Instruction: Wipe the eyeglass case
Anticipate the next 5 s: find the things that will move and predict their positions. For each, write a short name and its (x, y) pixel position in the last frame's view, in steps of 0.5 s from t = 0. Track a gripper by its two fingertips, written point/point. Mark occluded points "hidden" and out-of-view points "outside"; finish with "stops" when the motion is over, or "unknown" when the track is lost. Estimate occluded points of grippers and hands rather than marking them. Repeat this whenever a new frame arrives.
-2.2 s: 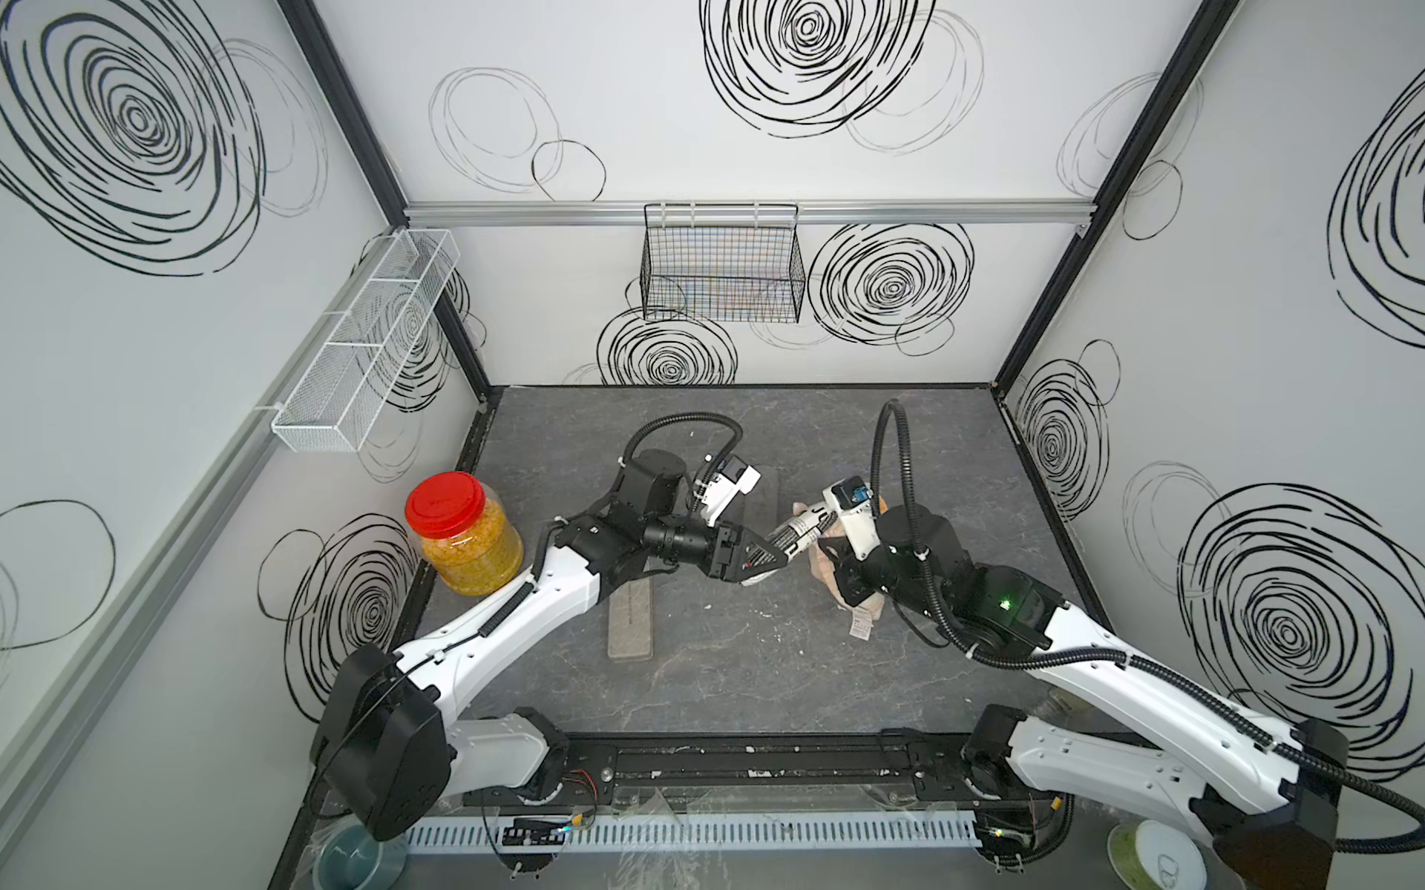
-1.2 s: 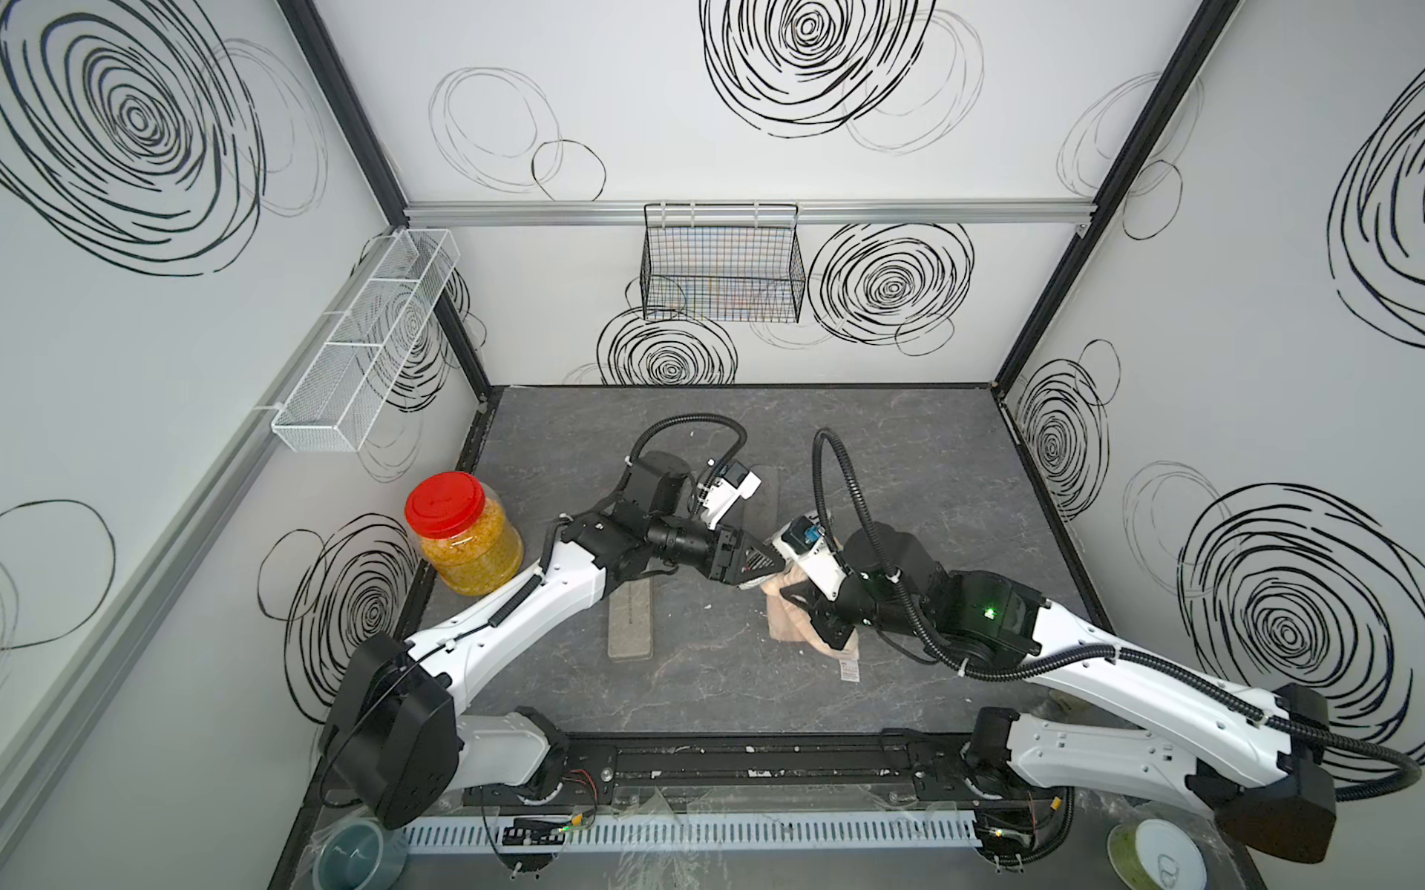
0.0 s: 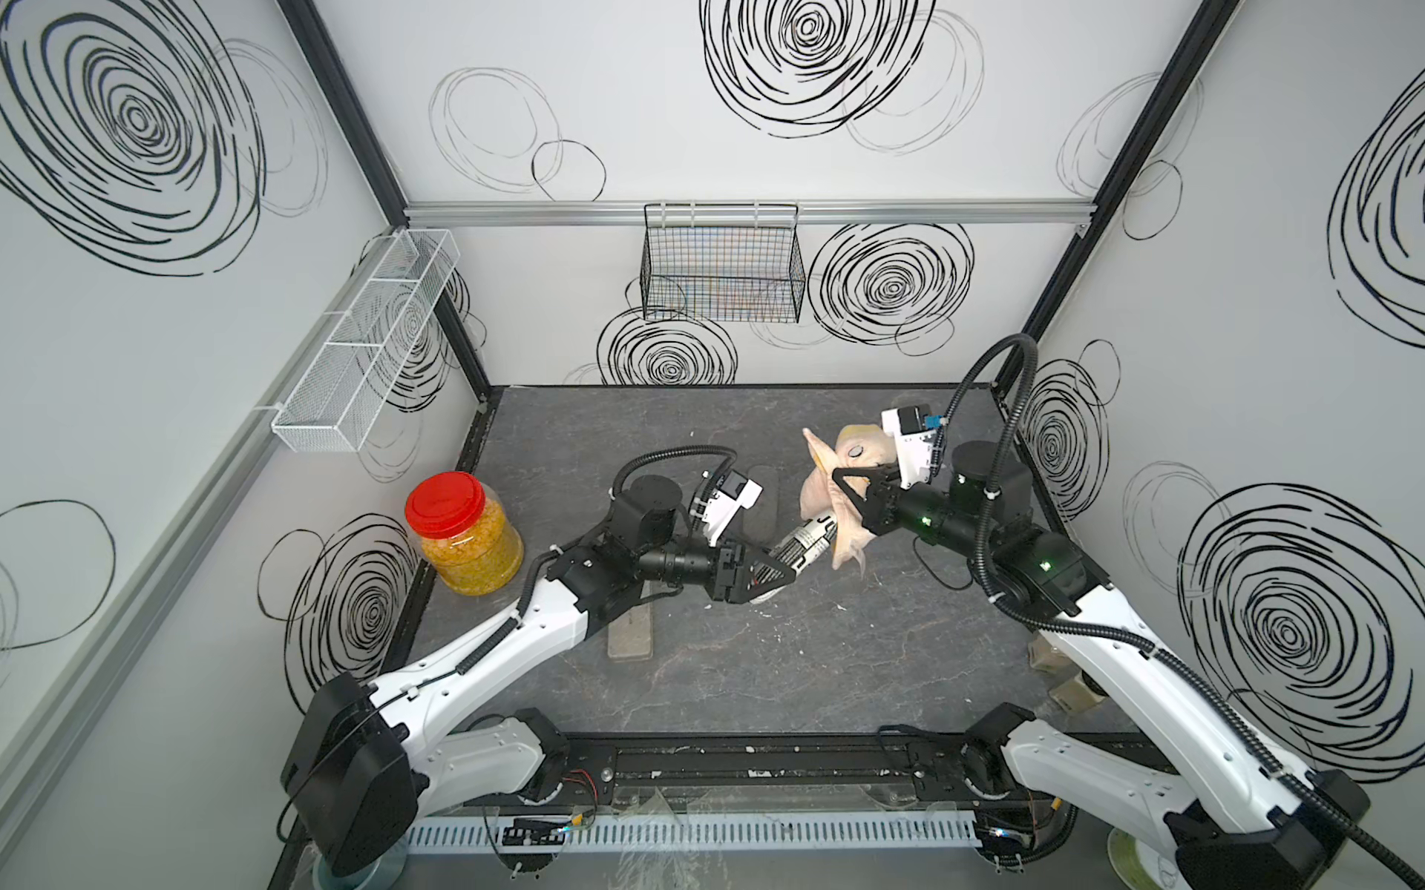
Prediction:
newspaper-print eyeglass case: (795, 552) (797, 550) (799, 552) (812, 564) (819, 594) (799, 586) (793, 582) (792, 580) (793, 578) (782, 568) (751, 543)
peach cloth: (848, 487) (843, 479) (851, 483) (863, 504) (887, 478) (818, 522) (822, 531) (819, 529) (802, 524) stops
robot's left gripper: (779, 564)/(794, 576) (781, 562)/(795, 576) (781, 565)/(794, 581) (787, 571)/(802, 590) (789, 589)/(813, 630) (774, 566)/(797, 607) (773, 578)/(792, 618) (763, 569)/(784, 608) (758, 562)/(782, 600) (754, 558)/(781, 595) (731, 541)/(761, 567)
robot's right gripper: (835, 474)/(839, 472) (834, 475)/(837, 473) (843, 480)/(845, 478) (849, 484)/(853, 484) (884, 453)/(888, 454) (804, 519)/(806, 518) (783, 537)/(786, 536) (781, 538)/(783, 536) (822, 517)/(826, 516) (781, 534)/(783, 532) (773, 551)/(775, 548)

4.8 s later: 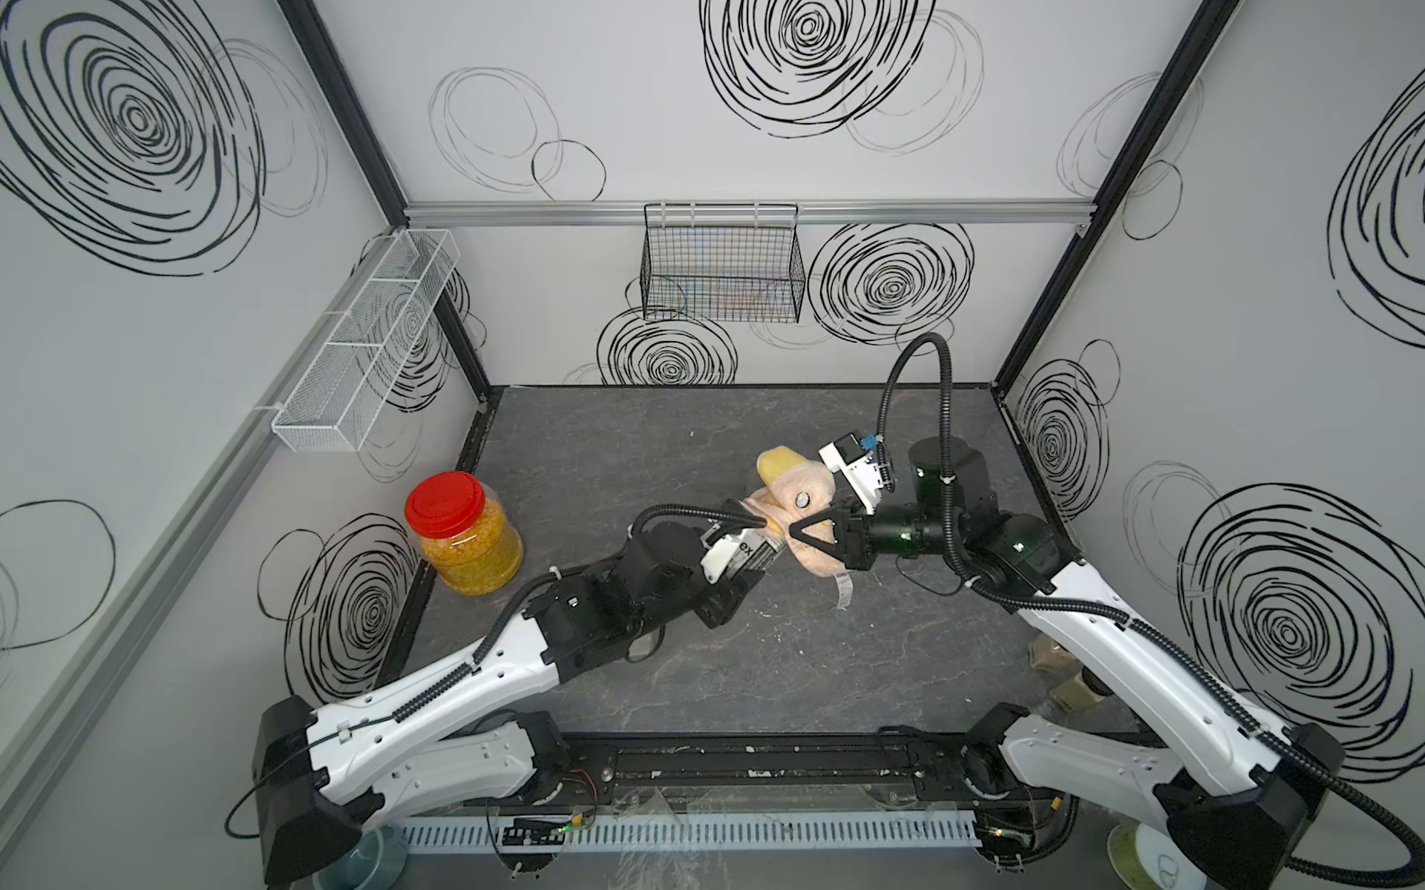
newspaper-print eyeglass case: (750, 547) (753, 534) (757, 520) (761, 535) (763, 571) (748, 613) (741, 621) (762, 635) (787, 651) (815, 665) (828, 663)
peach cloth: (799, 512) (793, 542) (787, 572) (811, 552) (863, 504) (869, 526) (873, 530) (876, 531) (880, 532) (896, 532) (930, 533)
robot's left gripper: (730, 543)/(760, 572) (728, 537)/(753, 550) (743, 536)/(761, 546) (750, 543)/(766, 554) (750, 589)/(772, 603) (716, 623)/(748, 640) (707, 624)/(740, 640) (712, 634)/(751, 655) (768, 657)/(806, 684) (802, 675)/(837, 704) (824, 652)/(859, 692)
robot's right gripper: (790, 532)/(793, 529) (808, 519)/(812, 517) (776, 544)/(779, 542) (793, 540)/(797, 536) (856, 483)/(861, 481) (858, 511)/(863, 509) (862, 513)/(868, 512) (865, 512)/(870, 511) (867, 515)/(873, 514) (884, 514)/(889, 513) (919, 514)/(925, 514)

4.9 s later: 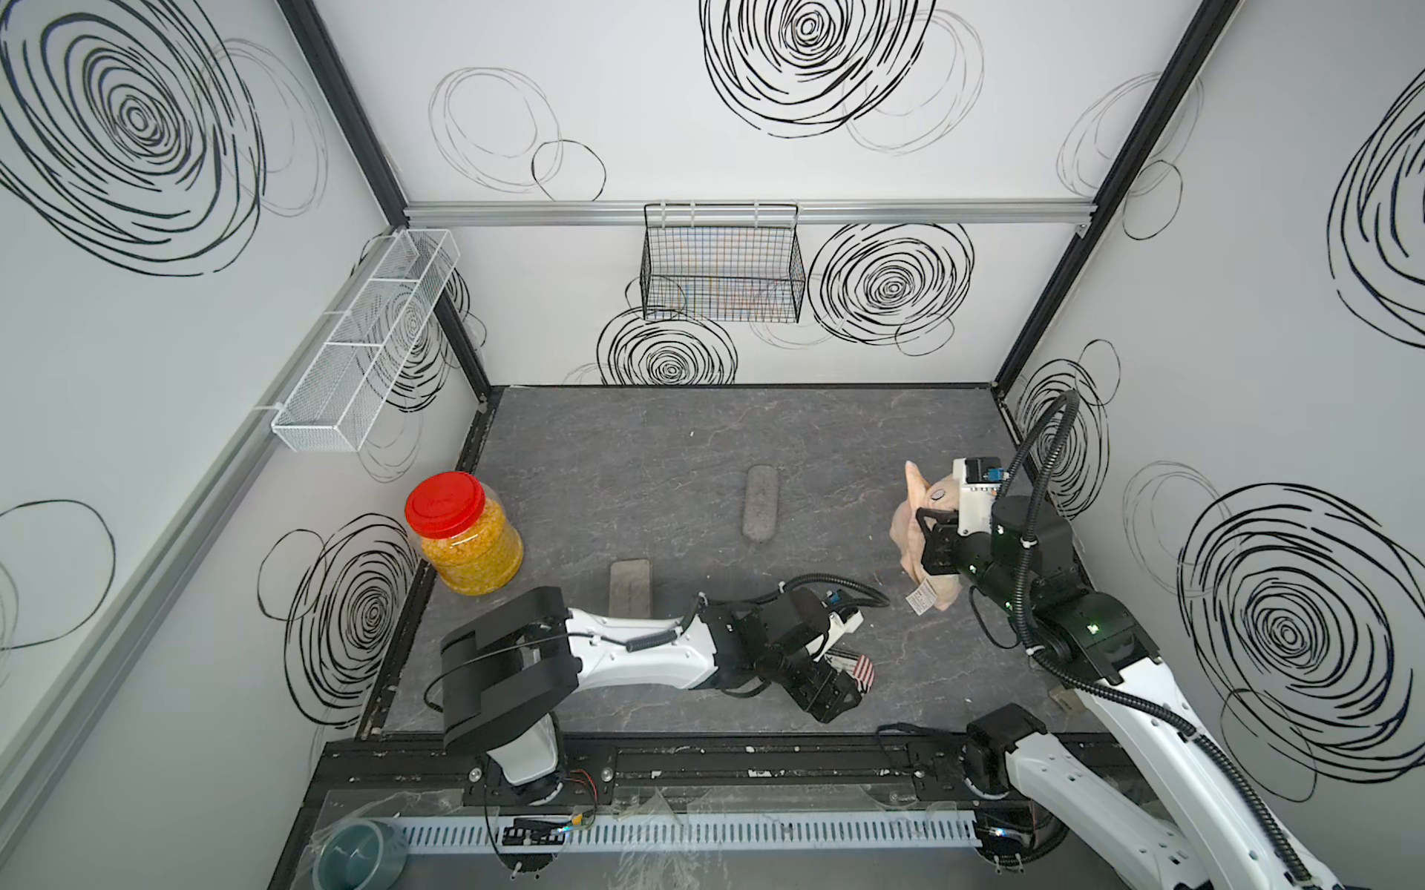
newspaper-print eyeglass case: (828, 663) (826, 663) (824, 663) (818, 663) (808, 641) (798, 611) (797, 599) (800, 597) (800, 595) (801, 589) (795, 576)
peach cloth: (931, 532) (926, 536) (926, 536) (926, 538) (911, 544) (867, 554) (837, 554) (836, 550) (828, 552) (846, 551) (853, 540)
robot's left gripper: (824, 668)/(858, 704) (805, 627)/(839, 678) (803, 641)/(832, 689) (795, 656)/(819, 701) (788, 658)/(807, 693) (774, 610)/(798, 637) (776, 607)/(799, 634) (780, 604)/(804, 631) (778, 601)/(802, 628) (777, 603)/(802, 627) (772, 581)/(790, 593)
robot's right gripper: (918, 514)/(924, 513) (918, 517)/(923, 517) (919, 518)/(924, 518) (918, 520)/(923, 520) (917, 522)/(923, 522) (849, 544)/(853, 543) (810, 563)/(814, 562) (789, 572)/(792, 570) (821, 545)/(825, 545) (823, 549)/(827, 548) (819, 536)/(821, 533)

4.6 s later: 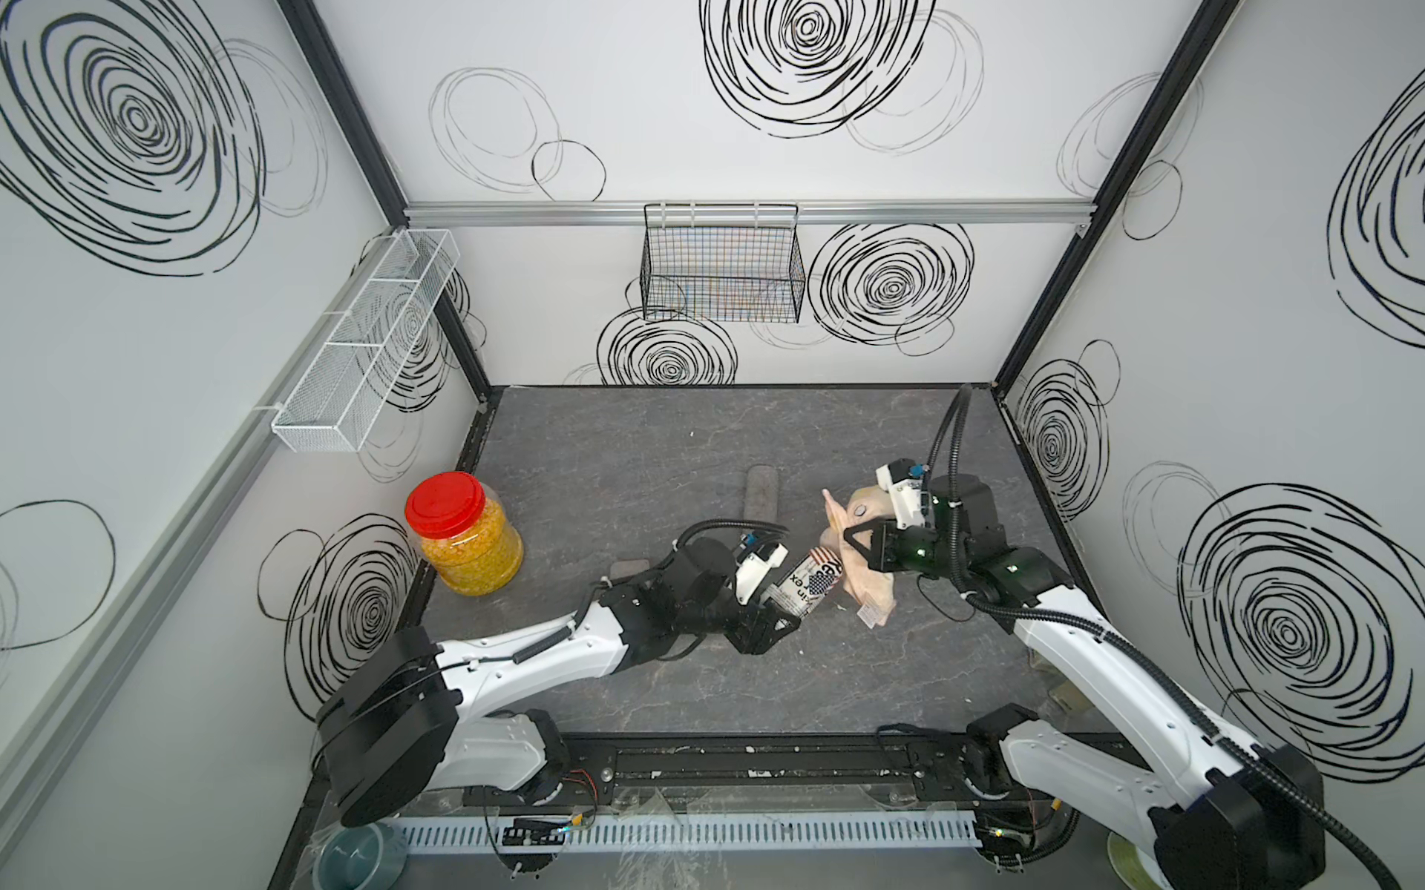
newspaper-print eyeglass case: (802, 587) (794, 573) (786, 558) (795, 566) (792, 560) (784, 548) (784, 550) (785, 552) (808, 594) (813, 610) (802, 603)
peach cloth: (859, 550) (852, 537) (844, 525) (835, 538) (830, 552) (830, 567) (828, 576) (831, 572) (873, 514) (844, 523) (815, 552)
robot's left gripper: (774, 601)/(798, 623) (773, 577)/(788, 587) (771, 582)/(785, 593) (781, 596)/(792, 611) (776, 578)/(788, 593) (774, 571)/(786, 584) (772, 577)/(784, 590) (771, 580)/(783, 592) (781, 614)/(800, 639) (777, 610)/(796, 649) (773, 596)/(792, 635)
robot's right gripper: (843, 535)/(848, 535) (806, 549)/(807, 547) (828, 516)/(832, 515) (825, 514)/(827, 513) (838, 533)/(841, 532) (804, 574)/(806, 572) (821, 545)/(825, 542) (805, 568)/(809, 565) (860, 499)/(864, 498) (834, 510)/(837, 509) (796, 547)/(798, 546)

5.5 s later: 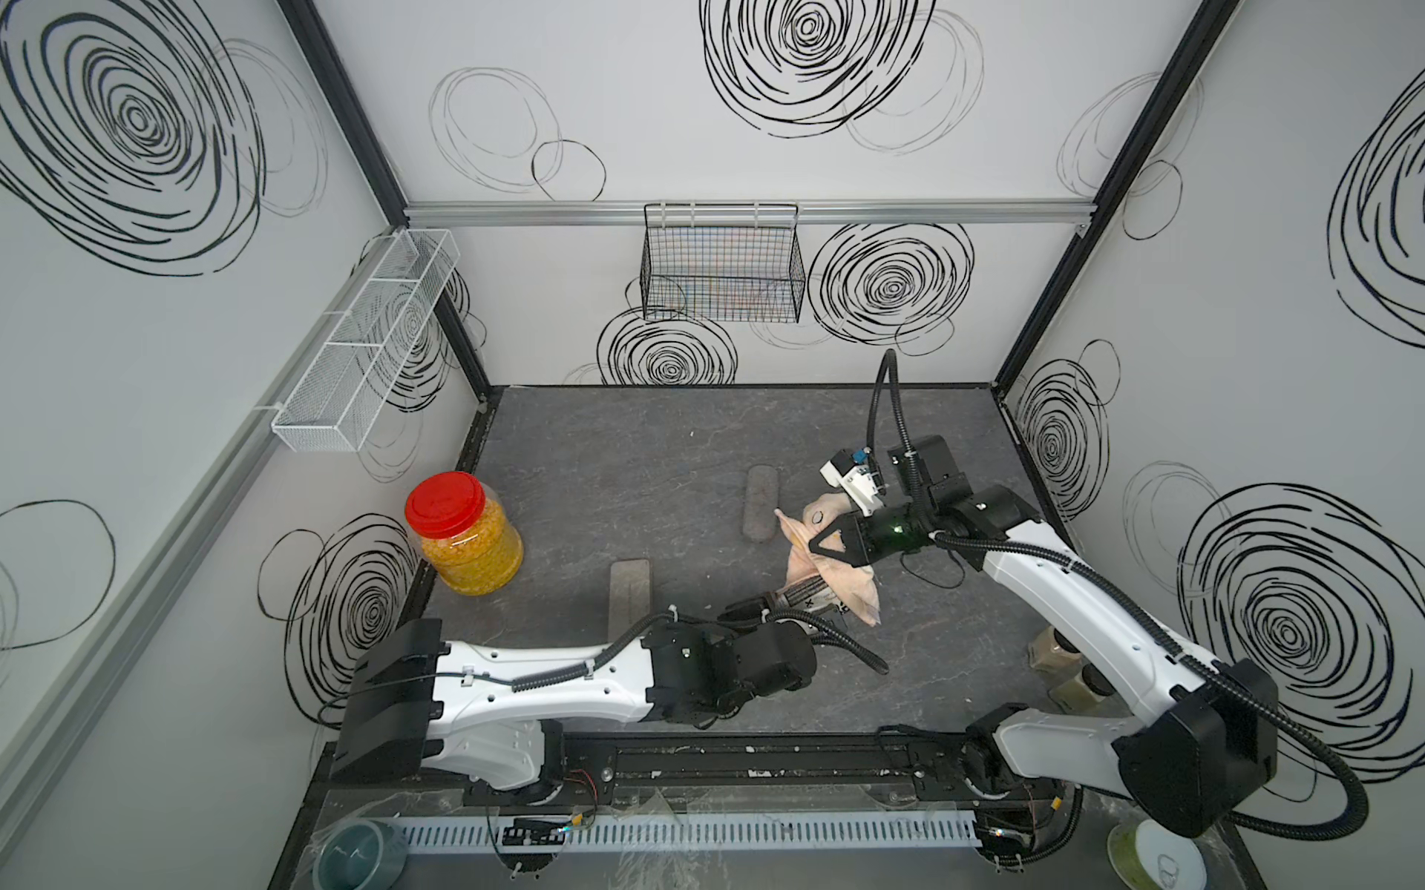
newspaper-print eyeglass case: (797, 601) (797, 601) (797, 601) (797, 601) (793, 596) (763, 580) (714, 601) (702, 625) (701, 639) stops
peach cloth: (828, 556) (804, 565) (796, 563) (797, 563) (812, 560) (864, 547) (864, 548) (864, 553) (869, 552) stops
robot's left gripper: (772, 596)/(790, 634) (774, 600)/(791, 638) (775, 596)/(793, 634) (774, 596)/(792, 634) (771, 597)/(788, 635) (729, 582)/(759, 609) (691, 637)/(725, 649) (679, 653)/(715, 663) (669, 602)/(720, 610) (703, 524)/(751, 531) (731, 514)/(778, 521)
robot's right gripper: (811, 548)/(814, 547) (781, 567)/(784, 565) (782, 568)/(785, 566) (813, 549)/(817, 548) (791, 555)/(794, 554) (852, 533)/(856, 532) (852, 535)/(856, 535) (851, 540)/(855, 539) (855, 538)/(859, 537) (865, 540)/(870, 539) (864, 547)/(868, 547)

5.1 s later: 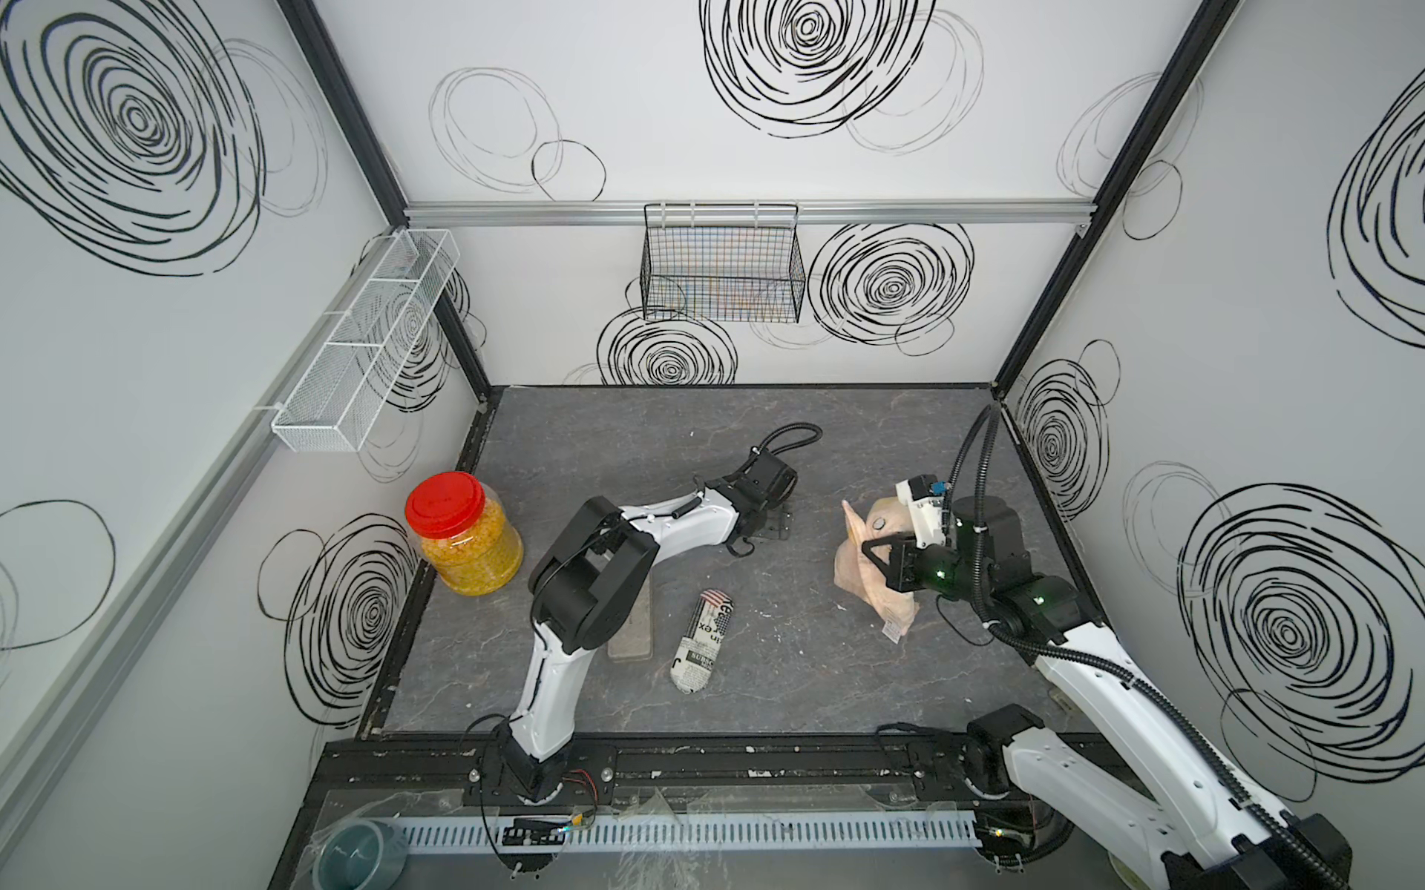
peach cloth: (877, 561) (880, 563) (891, 565) (873, 523) (823, 530) (840, 529) (850, 525) (835, 531) (819, 536) (859, 525) (853, 525)
dark grey eyeglass case: (768, 503) (777, 505) (779, 518) (817, 570) stops
robot's left gripper: (735, 513)/(782, 520) (746, 519)/(780, 526) (753, 536)/(783, 551) (784, 575)/(808, 602) (794, 580)/(818, 609) (785, 574)/(811, 602) (781, 572)/(808, 599) (784, 567)/(811, 594) (787, 566)/(814, 592) stops
robot's right gripper: (863, 548)/(868, 547) (865, 550)/(869, 550) (875, 549)/(880, 548) (853, 509)/(857, 508) (801, 540)/(804, 539) (813, 534)/(816, 534) (840, 525)/(844, 525) (801, 552)/(804, 551) (808, 548)/(811, 548) (838, 528)/(842, 528) (837, 533)/(841, 532)

